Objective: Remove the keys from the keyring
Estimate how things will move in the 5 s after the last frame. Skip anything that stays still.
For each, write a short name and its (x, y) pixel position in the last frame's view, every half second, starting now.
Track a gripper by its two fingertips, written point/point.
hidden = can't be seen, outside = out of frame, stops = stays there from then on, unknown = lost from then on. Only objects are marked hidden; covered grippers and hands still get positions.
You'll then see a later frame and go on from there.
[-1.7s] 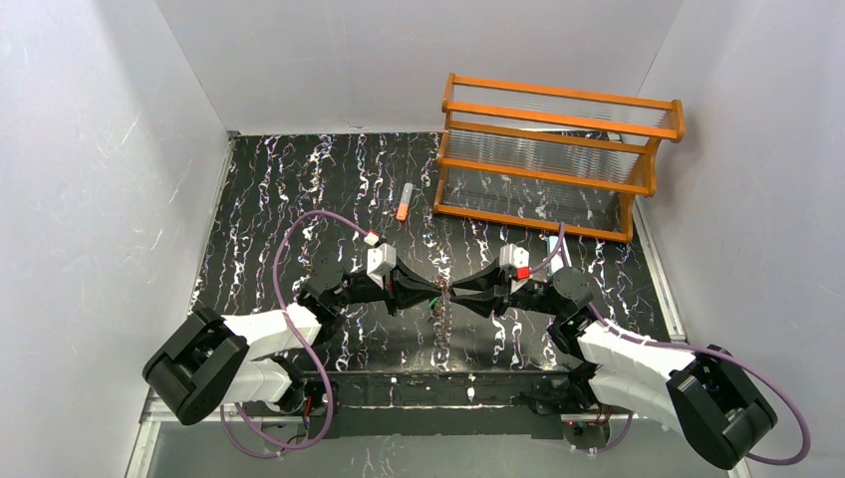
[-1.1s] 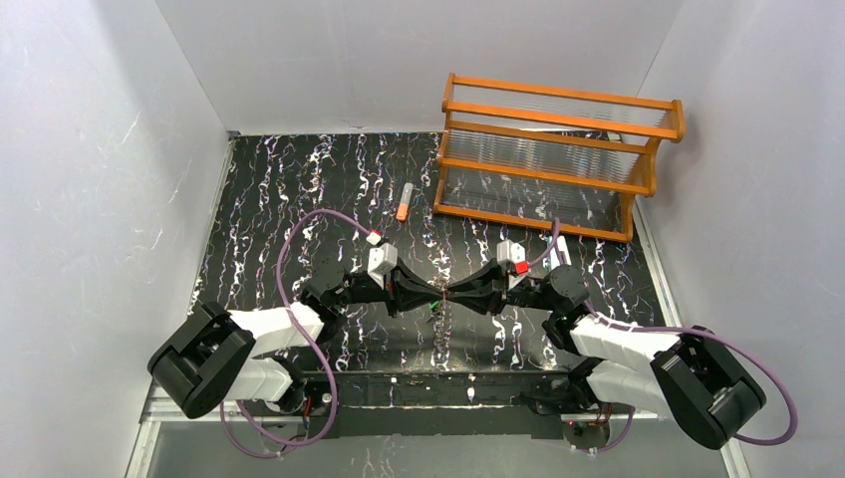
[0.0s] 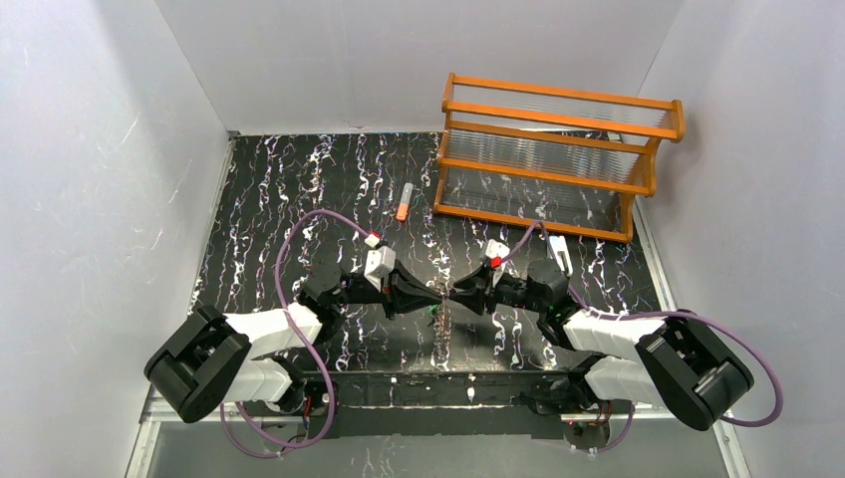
large metal keyring with keys: (442, 309) (442, 289) (422, 294) (432, 298) (448, 296) (447, 301) (450, 303) (442, 310) stops
robot's left gripper: (443, 298)/(443, 300) (437, 278)/(439, 292) (421, 256)/(429, 270) (420, 267)/(428, 281) (426, 274)/(433, 286) (417, 264)/(427, 275) (431, 274)/(436, 290) (435, 268)/(438, 286) (426, 272)/(428, 289) (432, 275)/(434, 289) (449, 303)/(448, 317)
robot's right gripper: (449, 294)/(453, 283) (453, 275)/(453, 275) (442, 265)/(442, 265) (449, 275)/(449, 275) (450, 282)/(450, 282) (454, 286)/(454, 286) (455, 289)/(455, 289) (454, 289)/(454, 289) (442, 285)/(442, 285) (438, 288)/(438, 288) (463, 280)/(463, 280)

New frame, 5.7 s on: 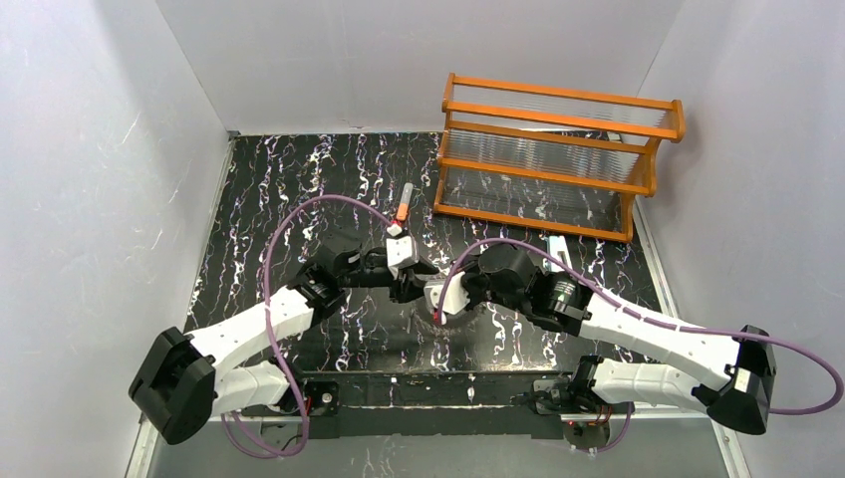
robot's right gripper: (463, 258)/(463, 258) (458, 264)/(458, 264) (458, 268)/(458, 268) (459, 267)/(459, 267) (459, 268)/(459, 268) (458, 269)/(458, 269) (459, 269)/(459, 269) (461, 267)/(461, 267) (469, 272)/(469, 272) (468, 283)/(468, 283) (462, 279)/(462, 279)

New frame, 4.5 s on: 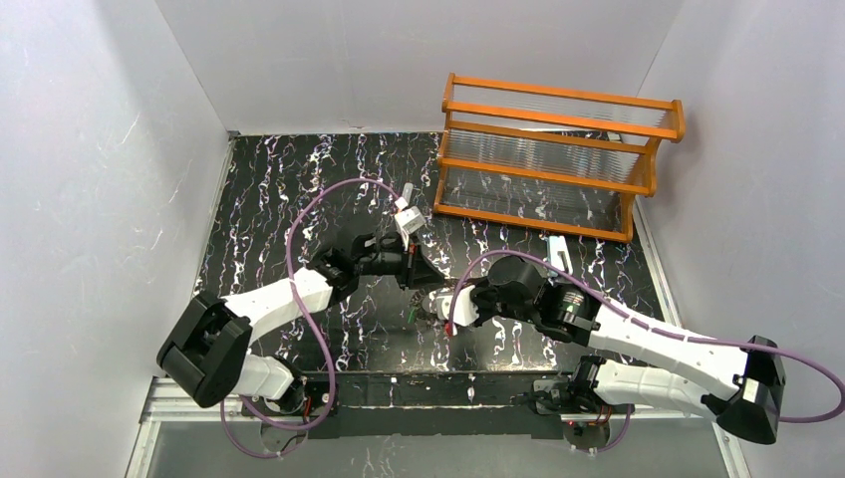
large metal keyring with keys: (438, 302) (438, 301) (439, 298) (442, 294) (444, 299) (441, 306) (440, 306) (439, 306) (435, 310) (426, 322) (430, 328)
robot's left gripper: (444, 277)/(444, 278) (437, 276)/(439, 278) (434, 276)/(437, 281) (440, 263)/(442, 276) (438, 274)/(436, 289) (444, 288)/(438, 302) (445, 294)/(439, 306) (444, 295)/(441, 303) (437, 286)/(437, 288) (437, 288)/(437, 290) (432, 278)/(435, 288)
robot's right gripper: (468, 283)/(468, 283) (462, 278)/(462, 278) (462, 275)/(462, 275) (461, 276)/(461, 276) (452, 282)/(452, 282) (451, 284)/(451, 284) (448, 286)/(448, 286) (450, 286)/(450, 286) (457, 289)/(457, 289) (454, 296)/(454, 296) (447, 301)/(447, 301)

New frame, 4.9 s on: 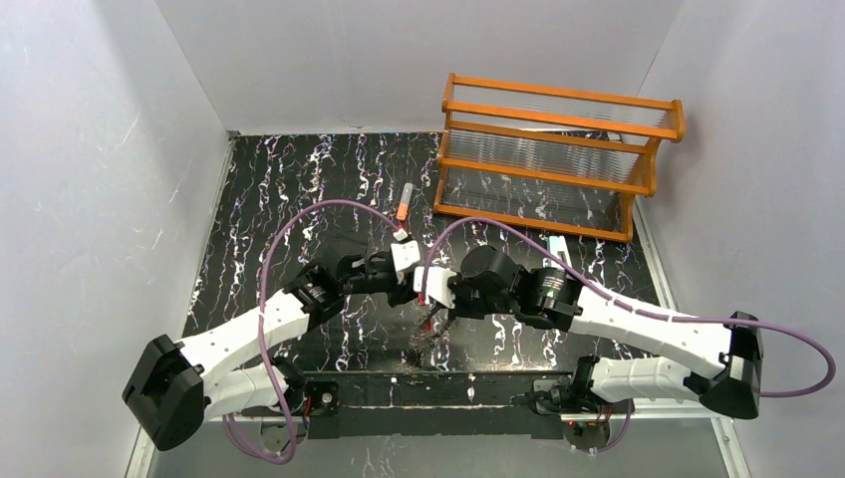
large metal keyring with keys: (430, 327) (428, 331) (432, 328) (435, 322) (435, 320) (434, 319) (431, 318) (430, 320) (431, 321) (430, 316) (435, 311)
robot's left gripper: (434, 279)/(436, 288) (430, 282)/(433, 301) (437, 288)/(437, 309) (445, 291)/(444, 306) (445, 286)/(446, 303) (441, 281)/(443, 299) (422, 277)/(430, 292) (420, 276)/(429, 288) (413, 277)/(424, 288) (419, 294)/(429, 308) (411, 290)/(422, 302)

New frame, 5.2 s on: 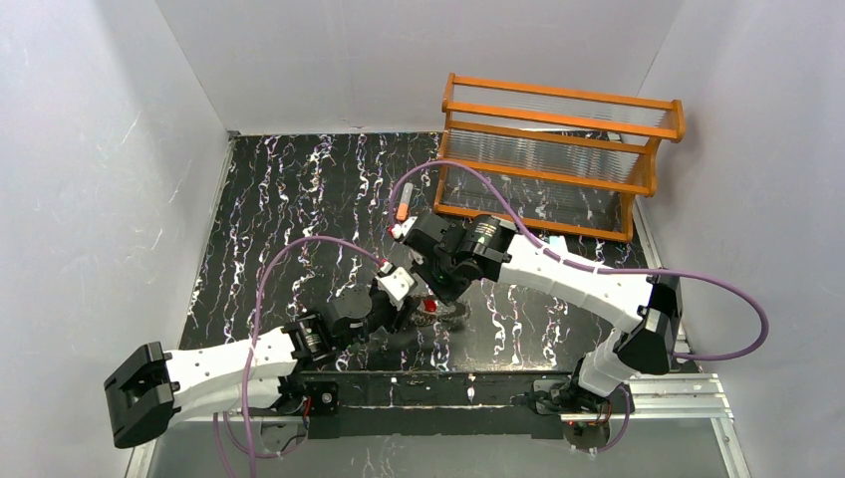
large metal keyring with keys: (440, 309) (441, 312) (442, 314) (442, 314) (442, 315) (441, 319) (442, 324) (442, 329) (441, 330) stops
robot's left gripper: (408, 288)/(420, 300) (419, 284)/(430, 299) (430, 285)/(441, 299) (435, 288)/(438, 292) (438, 293)/(439, 296) (439, 299)/(440, 302) (439, 303)/(440, 305) (436, 311)/(437, 313) (435, 312)/(435, 315) (434, 317)/(435, 319) (438, 307)/(438, 310)
robot's right gripper: (442, 298)/(442, 298) (443, 298)/(443, 298) (440, 298)/(440, 298) (441, 298)/(441, 298) (447, 299)/(447, 299) (452, 300)/(452, 300) (454, 299)/(454, 299) (451, 314)/(451, 314) (464, 322)/(471, 310) (447, 316)/(451, 296) (444, 317)/(444, 298)

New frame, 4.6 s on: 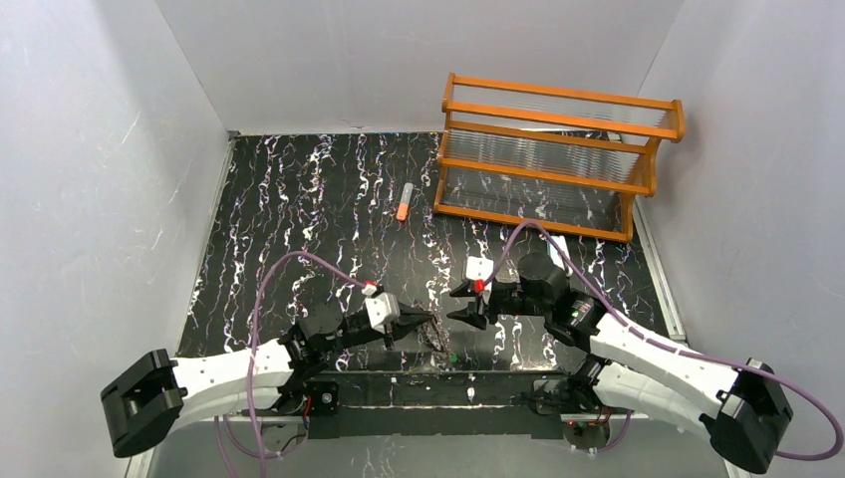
large metal keyring with keys: (436, 335) (438, 332) (439, 331) (443, 327) (447, 321) (446, 325) (451, 327) (447, 321) (446, 316) stops
robot's left gripper: (432, 313)/(433, 315) (439, 309)/(440, 311) (441, 311)/(441, 314) (438, 287)/(442, 301) (429, 275)/(436, 293) (447, 290)/(450, 307) (455, 302)/(455, 306) (451, 295)/(451, 297) (444, 287)/(445, 289) (447, 290)/(447, 293) (450, 292)/(450, 294)
robot's right gripper: (446, 314)/(449, 294) (443, 319)/(443, 301) (439, 313)/(439, 308) (443, 302)/(443, 302) (452, 299)/(452, 299) (454, 301)/(454, 301) (457, 306)/(457, 306) (451, 308)/(454, 295) (450, 297)/(457, 277) (454, 288)/(460, 269) (455, 298)/(455, 284)

